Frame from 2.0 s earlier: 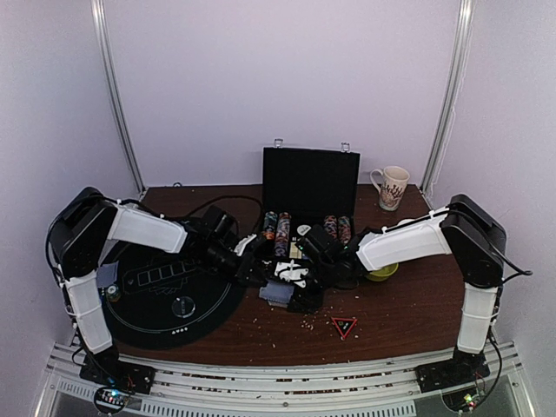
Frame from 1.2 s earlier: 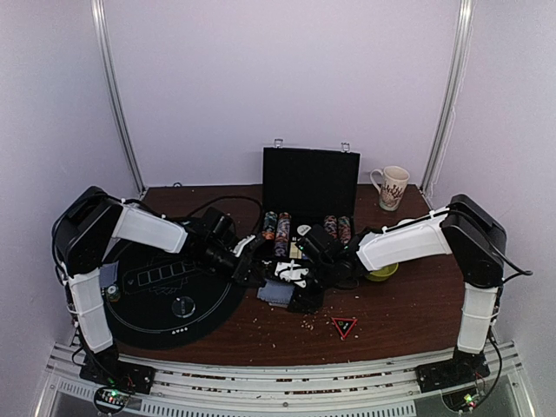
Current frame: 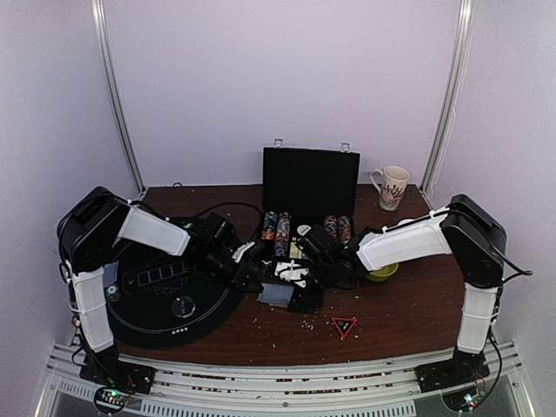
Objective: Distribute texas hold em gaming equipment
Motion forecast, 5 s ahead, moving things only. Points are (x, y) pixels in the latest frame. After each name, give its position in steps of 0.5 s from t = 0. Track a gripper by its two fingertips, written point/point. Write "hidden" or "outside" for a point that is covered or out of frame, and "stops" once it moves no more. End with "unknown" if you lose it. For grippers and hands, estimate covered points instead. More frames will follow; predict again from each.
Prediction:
ace playing card: (275, 294) (269, 277) (237, 251) (161, 229) hidden hidden (133, 281) stops
left gripper: (263, 288)/(261, 291) (257, 270)/(255, 273) (226, 243)/(224, 247) (161, 231)/(158, 233) (134, 272)/(132, 274) (129, 288)/(126, 291) (127, 289)/(125, 292) (126, 288)/(123, 291) (128, 286)/(121, 288) (192, 238)/(186, 253) (258, 265)/(255, 276)

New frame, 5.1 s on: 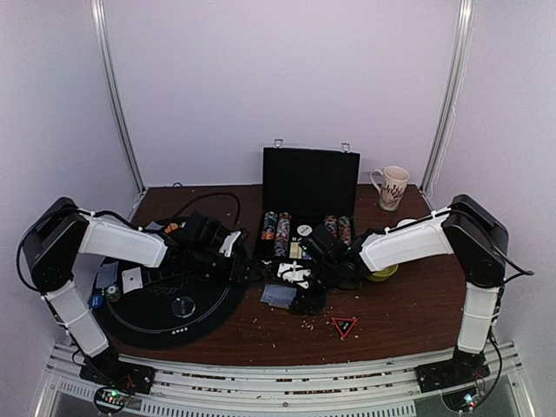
left gripper: (265, 269)/(262, 280) (275, 280)/(274, 291) (276, 285)/(274, 292) (280, 284)/(278, 291) (279, 288)/(278, 292) (274, 283)/(271, 290) (284, 282)/(280, 288) (282, 287)/(280, 292) (277, 286)/(275, 291) (272, 283)/(271, 287) (266, 274)/(264, 278)

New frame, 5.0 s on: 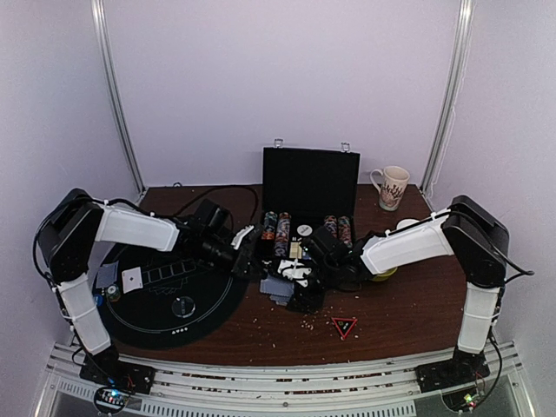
black four playing card: (277, 287) (254, 270) (210, 205) hidden hidden (152, 274) stops
left gripper: (268, 275)/(266, 279) (244, 262)/(242, 265) (190, 213)/(188, 217) (160, 259)/(158, 261) (152, 280)/(149, 283) (151, 283)/(149, 286) (150, 283)/(147, 285) (148, 282)/(144, 284) (149, 280)/(141, 281) (182, 276)/(167, 275) (249, 269)/(244, 277)

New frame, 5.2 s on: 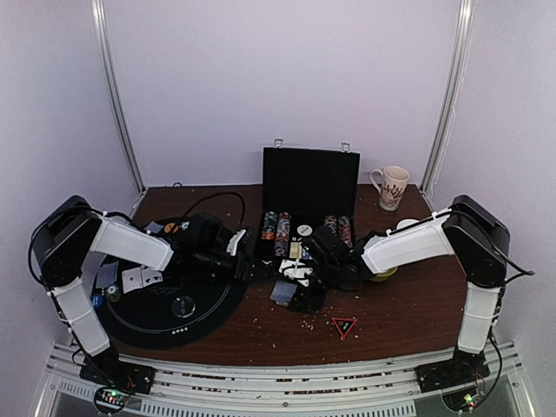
red number playing card: (285, 293) (285, 293) (285, 293) (285, 293) (282, 291) (275, 286) (249, 266) (195, 222) hidden hidden hidden
left gripper: (271, 267)/(268, 278) (274, 274)/(272, 283) (278, 282)/(276, 288) (280, 288)/(278, 292) (276, 286)/(274, 290) (267, 279)/(265, 283) (240, 258)/(238, 261) (184, 222)/(181, 225) (160, 253)/(157, 255) (167, 273)/(164, 276) (168, 275)/(165, 277)

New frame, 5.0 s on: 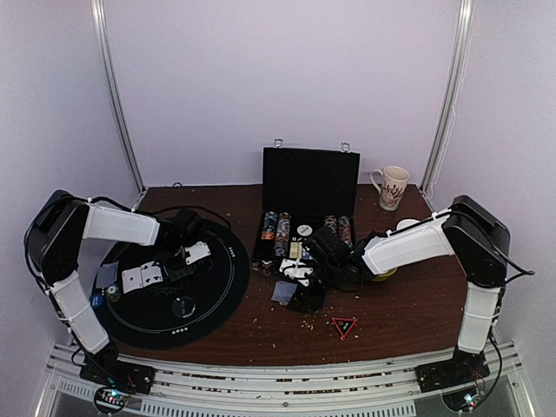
left gripper: (168, 275)/(165, 277) (167, 279)/(164, 281) (163, 281)/(159, 283) (162, 281)/(155, 283) (179, 265)/(170, 271) (229, 244)/(223, 258) (273, 274)/(270, 286) (288, 281)/(286, 291) (284, 289)/(282, 293) (279, 287)/(277, 292) (274, 284)/(272, 289)

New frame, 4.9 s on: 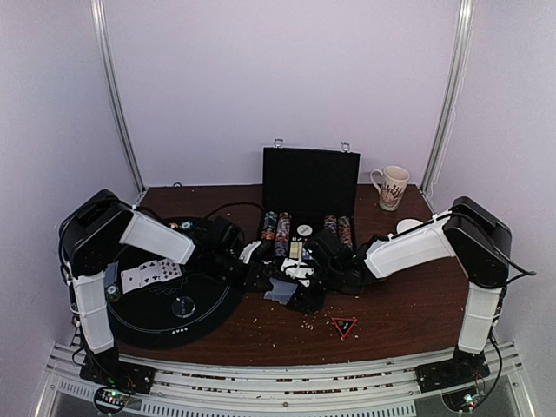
blue-backed playing card: (281, 290) (282, 288) (278, 283) (247, 257) (205, 233) (188, 254) (187, 265) (194, 260) (190, 262) stops
left gripper: (273, 285)/(271, 289) (276, 282)/(275, 286) (269, 275)/(268, 279) (238, 249)/(236, 254) (199, 225)/(196, 229) (186, 244)/(183, 247) (185, 252)/(181, 254) (190, 248)/(187, 249) (188, 252)/(184, 253) stops

